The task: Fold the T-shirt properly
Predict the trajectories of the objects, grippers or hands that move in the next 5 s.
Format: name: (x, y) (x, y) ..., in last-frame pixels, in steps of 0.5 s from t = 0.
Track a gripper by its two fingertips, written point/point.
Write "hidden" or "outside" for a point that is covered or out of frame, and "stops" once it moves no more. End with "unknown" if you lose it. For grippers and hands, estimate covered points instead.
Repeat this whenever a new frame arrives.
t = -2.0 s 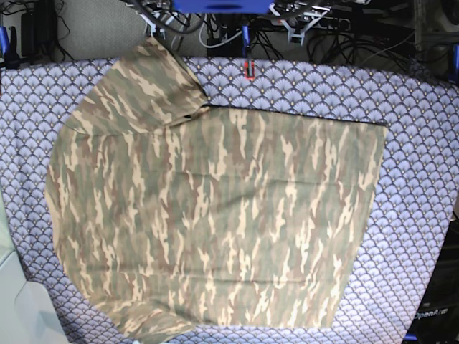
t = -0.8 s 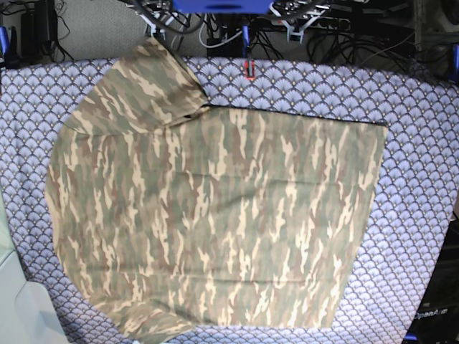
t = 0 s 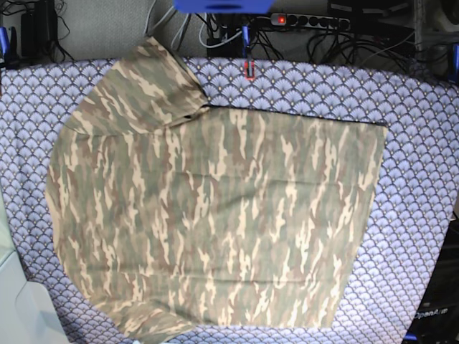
robot's left gripper: outside outside outside outside (396, 32)/(386, 32) (413, 57)/(401, 58) (421, 65)/(409, 67) (421, 69)/(409, 70) (421, 69)/(409, 70) (421, 73)/(410, 75) (408, 97)/(396, 99)
robot's right gripper: outside outside outside (104, 16)/(102, 16) (123, 68)/(112, 69) (92, 110)/(86, 107) (109, 96)/(101, 93) (102, 87)/(95, 82) (95, 86)/(88, 82) (117, 87)/(111, 83) (116, 83)/(116, 83)

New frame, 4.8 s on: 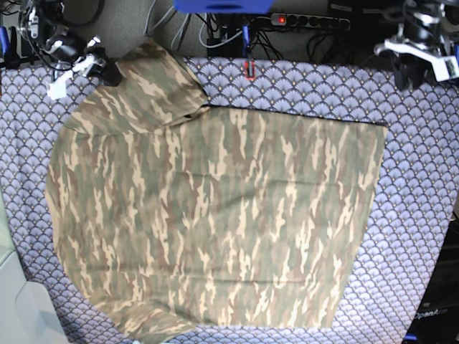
camouflage T-shirt: (204, 206) (204, 206) (204, 206) (204, 206) (204, 206) (204, 206) (204, 206) (209, 194) (212, 186) stops
robot's left gripper: (409, 87)/(397, 89) (409, 110)/(398, 112) (404, 119)/(386, 126) (394, 132)/(378, 141) (373, 136)/(356, 145) (374, 136)/(357, 144) (367, 133)/(367, 133) (377, 111)/(376, 112) (378, 93)/(377, 93) (380, 87)/(379, 88) (386, 113)/(385, 114)
robot's right gripper: (117, 82)/(117, 82) (116, 86)/(115, 86) (116, 87)/(116, 87) (116, 87)/(115, 87) (115, 90)/(115, 90) (115, 90)/(115, 90) (106, 91)/(106, 91) (95, 72)/(94, 72) (86, 61)/(85, 61) (81, 59)/(80, 59) (74, 90)/(74, 90)

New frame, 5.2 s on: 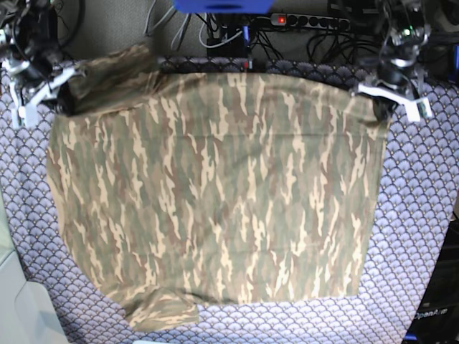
camouflage T-shirt: (211, 186) (212, 203) (214, 220) (214, 224) (212, 228) stops
robot's left gripper: (378, 119)/(377, 119) (398, 156)/(397, 156) (394, 173)/(393, 174) (372, 185)/(372, 185) (393, 212)/(392, 212) (372, 224)/(371, 224) (380, 236)/(379, 236) (376, 230)/(375, 230) (386, 214)/(363, 218) (393, 165)/(371, 170) (400, 174)/(378, 181)
robot's right gripper: (71, 110)/(70, 111) (76, 155)/(76, 155) (92, 195)/(91, 195) (85, 212)/(84, 212) (82, 222)/(81, 222) (93, 240)/(92, 240) (92, 248)/(91, 248) (98, 238)/(97, 239) (86, 223)/(85, 223) (76, 192)/(63, 195) (70, 167)/(57, 169)

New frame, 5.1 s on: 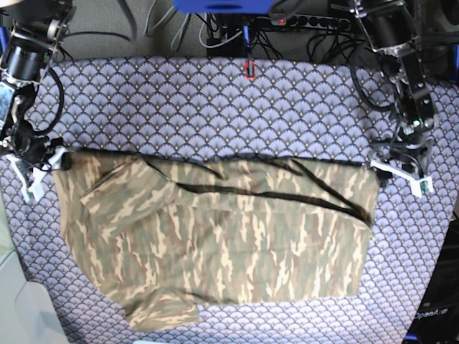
camouflage T-shirt: (214, 229) (214, 229) (214, 229) (214, 229) (214, 229) (214, 229) (214, 229) (213, 224) (212, 214) (215, 192) (222, 179)
robot's left gripper: (400, 177)/(378, 184) (398, 175)/(376, 182) (398, 175)/(376, 182) (391, 170)/(370, 177) (383, 171)/(363, 179) (386, 183)/(365, 191) (380, 180)/(364, 188) (371, 178)/(370, 179) (385, 172)/(384, 172) (386, 143)/(385, 143) (397, 118)/(396, 118)
robot's right gripper: (71, 166)/(57, 168) (72, 162)/(59, 163) (73, 161)/(71, 161) (74, 161)/(71, 161) (74, 160)/(72, 161) (74, 160)/(72, 160) (77, 160)/(74, 160) (76, 157)/(74, 157) (59, 144)/(57, 144) (55, 124)/(53, 124) (60, 108)/(58, 109)

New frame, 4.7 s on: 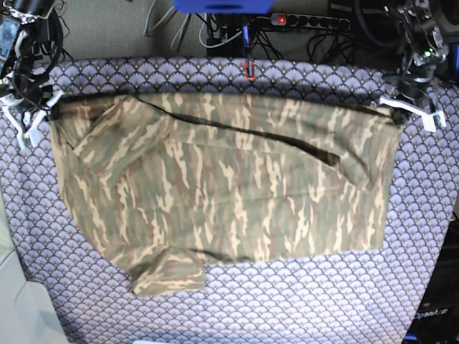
camouflage T-shirt: (221, 181) (222, 176) (216, 170) (212, 167) stops
robot's left gripper: (397, 122)/(396, 123) (397, 118)/(396, 118) (398, 104)/(383, 108) (395, 96)/(379, 100) (395, 91)/(380, 95) (403, 82)/(388, 85) (403, 83)/(388, 86) (403, 84)/(388, 87) (403, 84)/(388, 87) (403, 88)/(388, 92) (403, 89)/(388, 92)
robot's right gripper: (57, 116)/(55, 116) (62, 105)/(60, 106) (60, 102)/(58, 102) (46, 93)/(36, 94) (51, 91)/(33, 94) (66, 94)/(43, 98) (107, 79)/(84, 85) (116, 79)/(92, 88) (123, 80)/(98, 89) (133, 77)/(108, 88) (138, 82)/(113, 93)

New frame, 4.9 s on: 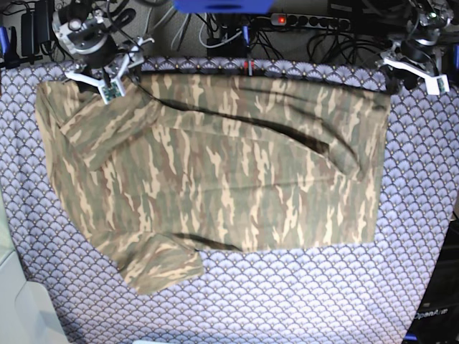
robot's left gripper: (403, 89)/(388, 92) (403, 89)/(388, 92) (403, 88)/(388, 91) (403, 87)/(388, 91) (403, 83)/(388, 86) (402, 73)/(387, 75) (402, 71)/(387, 74) (429, 89)/(413, 93) outside/(445, 160) (431, 213)/(413, 214) (420, 202)/(402, 203)
robot's right gripper: (138, 80)/(113, 92) (140, 80)/(115, 91) (137, 83)/(120, 90) (124, 92)/(121, 93) (130, 147)/(128, 149) (140, 186)/(138, 189) (148, 163)/(134, 176) (128, 196)/(111, 208) (92, 224)/(75, 233) (127, 253)/(112, 260) (89, 250)/(72, 252)

